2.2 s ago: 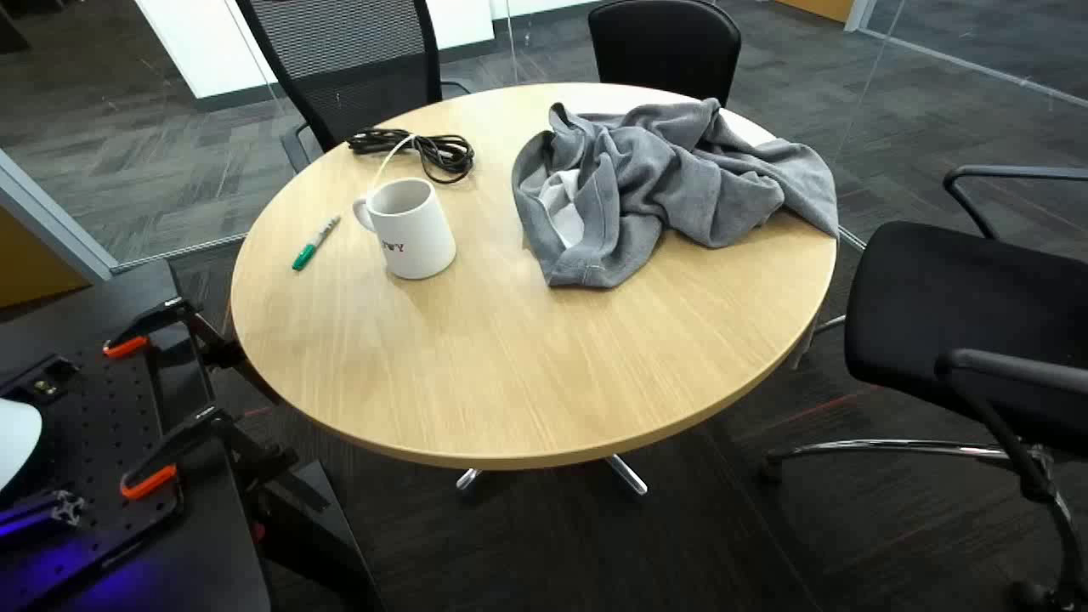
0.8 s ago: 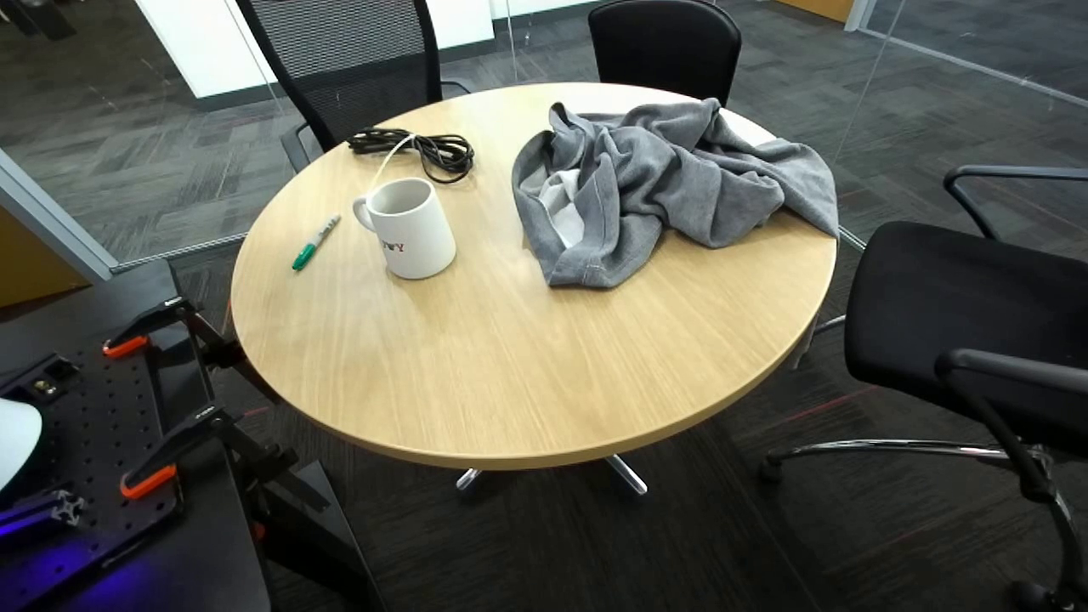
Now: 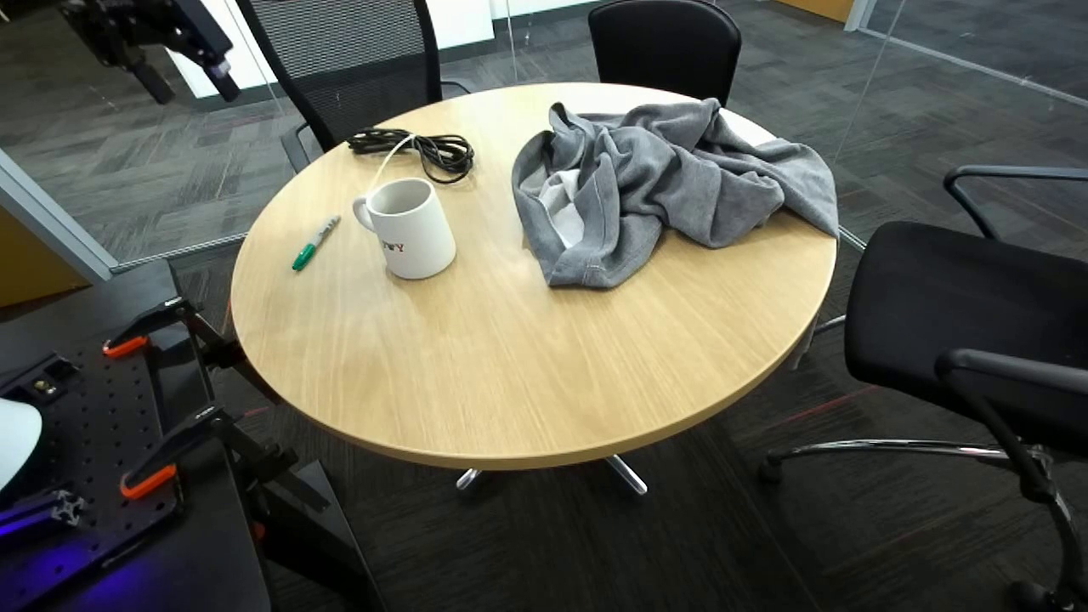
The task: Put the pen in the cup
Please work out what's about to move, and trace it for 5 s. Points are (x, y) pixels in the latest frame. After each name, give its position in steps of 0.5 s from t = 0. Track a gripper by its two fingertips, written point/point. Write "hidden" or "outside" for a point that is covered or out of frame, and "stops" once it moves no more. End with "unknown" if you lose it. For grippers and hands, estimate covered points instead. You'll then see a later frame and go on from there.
green-capped marker pen: (316, 243) (316, 243) (316, 243) (316, 243) (316, 243) (316, 243) (316, 243) (315, 243) (313, 241) (313, 226) (313, 176)
gripper: (232, 95)/(171, 98) (267, 172)/(204, 172) (271, 178)/(208, 176) (286, 186)/(225, 188) (310, 198)/(252, 204) (324, 215)/(268, 217) (336, 222)/(282, 222) (335, 228)/(292, 228) (323, 234)/(311, 234) (325, 225)/(317, 225) (328, 171)/(320, 170)

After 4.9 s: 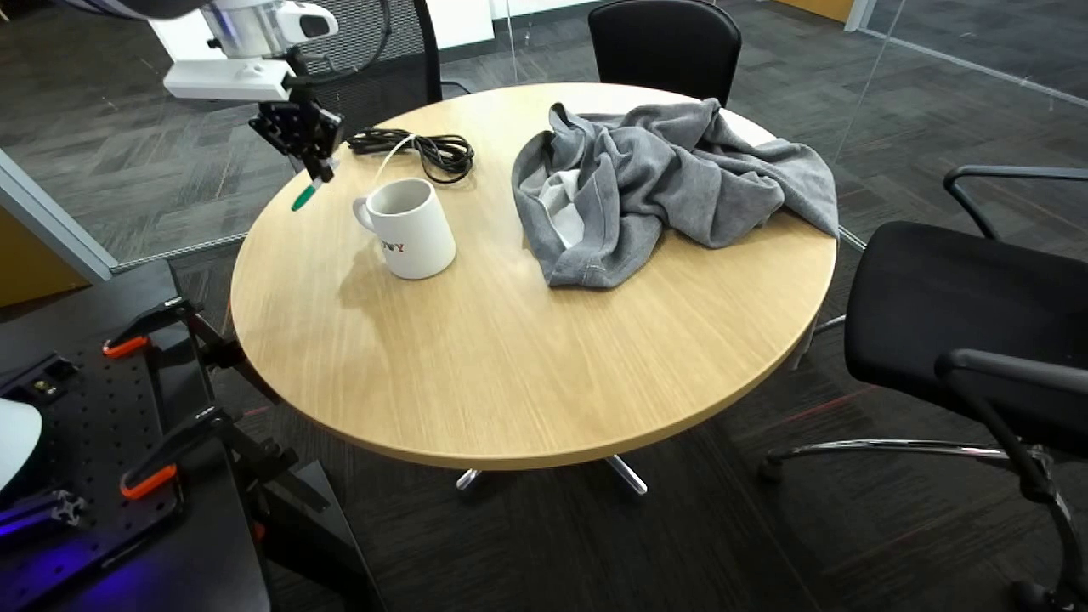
green-capped marker pen: (315, 184) (304, 128) (294, 71) (286, 31) (285, 23) (287, 18) (277, 9) stops
gripper: (329, 179)/(321, 178) (330, 123)/(323, 122) (324, 69)/(317, 68) (315, 16)/(308, 14) (318, 16)/(311, 14) (324, 9)/(315, 7) outside outside outside outside outside

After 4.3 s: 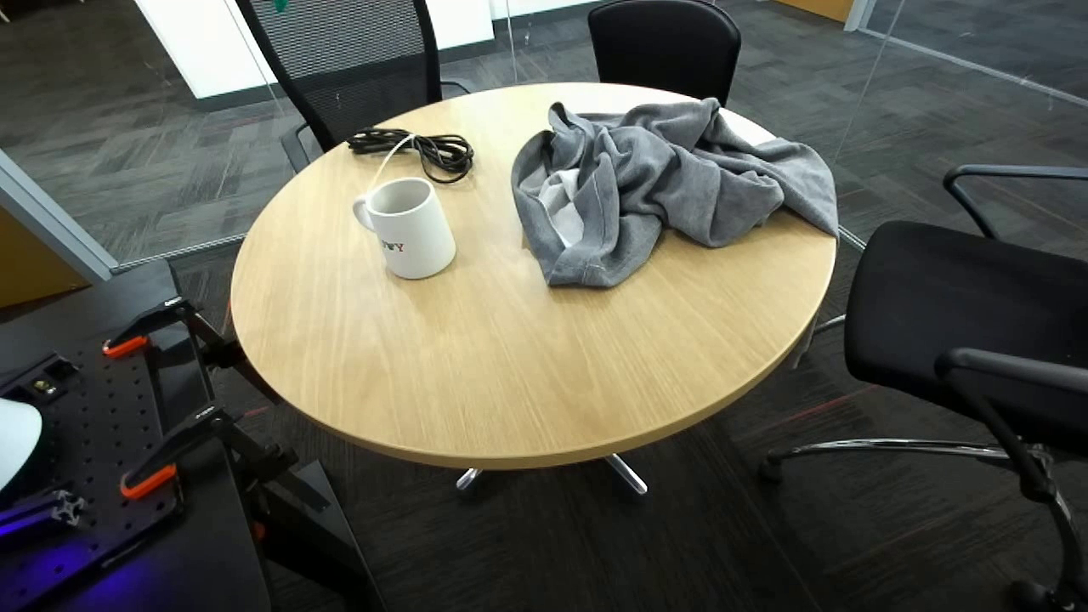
green-capped marker pen: (280, 2) (277, 3) (274, 4) hidden hidden (334, 50) (353, 83) (369, 119) hidden hidden hidden
gripper: outside outside outside outside (272, 6)/(259, 9) (313, 46)/(301, 49) (337, 65)/(325, 68) (357, 96)/(346, 98) (374, 125)/(363, 126) (391, 140)/(367, 142) (413, 143)/(346, 147)

